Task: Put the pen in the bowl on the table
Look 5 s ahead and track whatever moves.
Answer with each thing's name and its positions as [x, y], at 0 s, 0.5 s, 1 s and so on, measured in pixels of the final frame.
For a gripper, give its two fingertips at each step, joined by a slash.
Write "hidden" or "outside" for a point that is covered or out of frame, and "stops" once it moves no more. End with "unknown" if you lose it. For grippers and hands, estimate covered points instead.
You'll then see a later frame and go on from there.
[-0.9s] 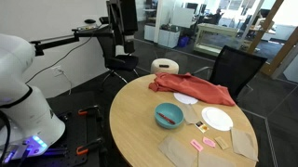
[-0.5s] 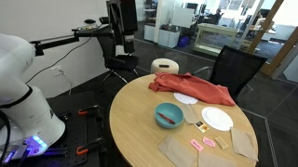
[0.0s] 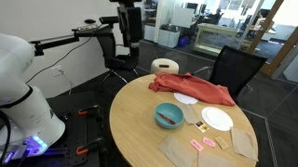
gripper: [136, 56]/[128, 47] [150, 73]/[148, 60] [159, 87]/[160, 74] [165, 98]/[168, 87] [167, 109]/[171, 98] [166, 115]/[171, 105] [166, 119]/[171, 110] [166, 120]/[170, 111] [166, 122]/[171, 113] [166, 125]/[170, 116] [166, 125]/[169, 119]

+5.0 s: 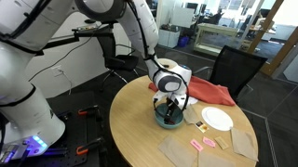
red pen: [166, 119] [167, 119] [167, 114] [166, 100] [161, 91] [153, 88] [146, 88] [145, 96] [146, 108] stops
gripper: [166, 125]/[169, 119] [168, 123]/[169, 122] [171, 119]/[172, 117] [171, 106]/[172, 105] [162, 90]/[162, 89] [151, 85]/[151, 84] [148, 90]/[148, 89] [147, 95]/[146, 93] [148, 95]/[146, 89] [150, 87]/[147, 80] [147, 81]/[144, 73]

